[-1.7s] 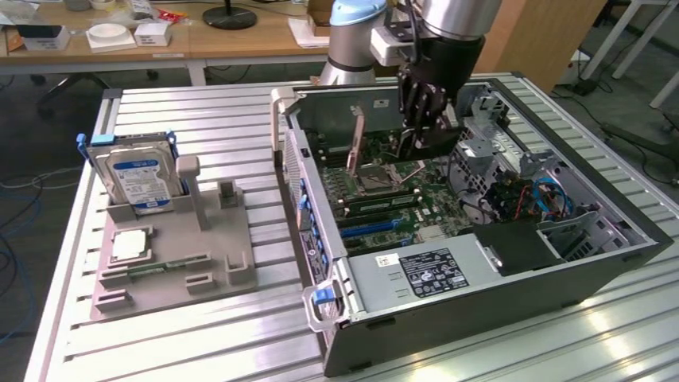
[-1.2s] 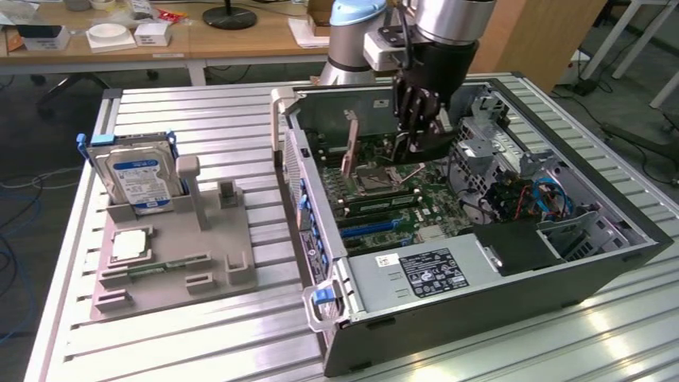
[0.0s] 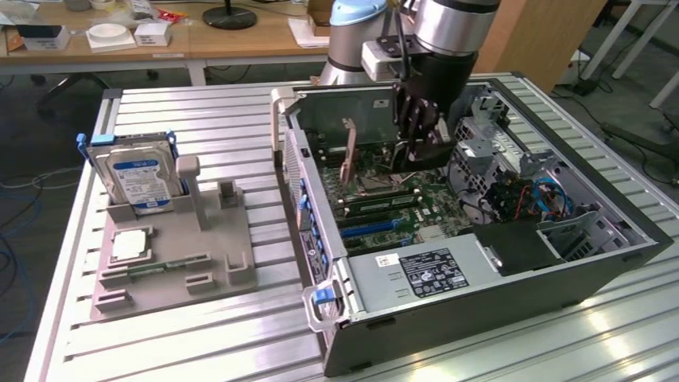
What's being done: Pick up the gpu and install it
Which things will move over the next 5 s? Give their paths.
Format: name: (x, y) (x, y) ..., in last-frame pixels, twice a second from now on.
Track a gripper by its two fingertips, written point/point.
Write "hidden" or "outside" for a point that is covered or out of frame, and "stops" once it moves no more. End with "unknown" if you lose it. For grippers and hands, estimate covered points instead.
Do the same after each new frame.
graphics card with metal bracket: (399, 157) (397, 161) (395, 165) (393, 170) (390, 174) (388, 177) (387, 180) (385, 183) (383, 185) stops
gripper: (402, 160)/(406, 169) (402, 163)/(406, 172) (398, 166)/(403, 175) (395, 170)/(400, 179) (393, 175)/(398, 184) (392, 178)/(396, 187) (390, 181)/(394, 190) (388, 184)/(392, 193) (385, 185)/(389, 195) (386, 189)/(390, 198) (386, 191)/(390, 200)

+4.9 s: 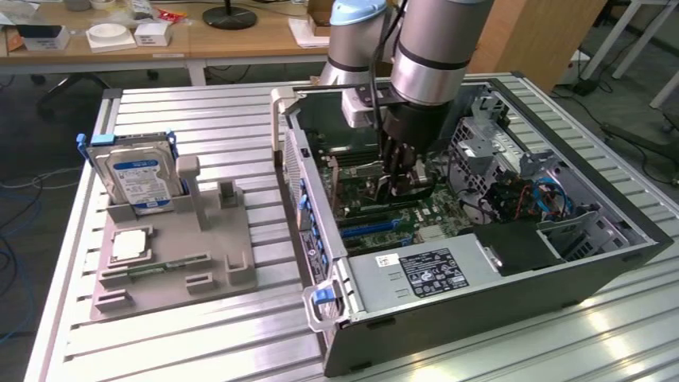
graphics card with metal bracket: (383, 189) (383, 190) (383, 192) (382, 195) (381, 198) (380, 202) (379, 202) (378, 202) stops
gripper: (386, 191)/(390, 200) (386, 192)/(390, 201) (385, 194)/(389, 204) (385, 197)/(388, 206) (383, 201)/(387, 210) (383, 204)/(386, 213) (383, 204)/(386, 213) (381, 205)/(385, 214) stops

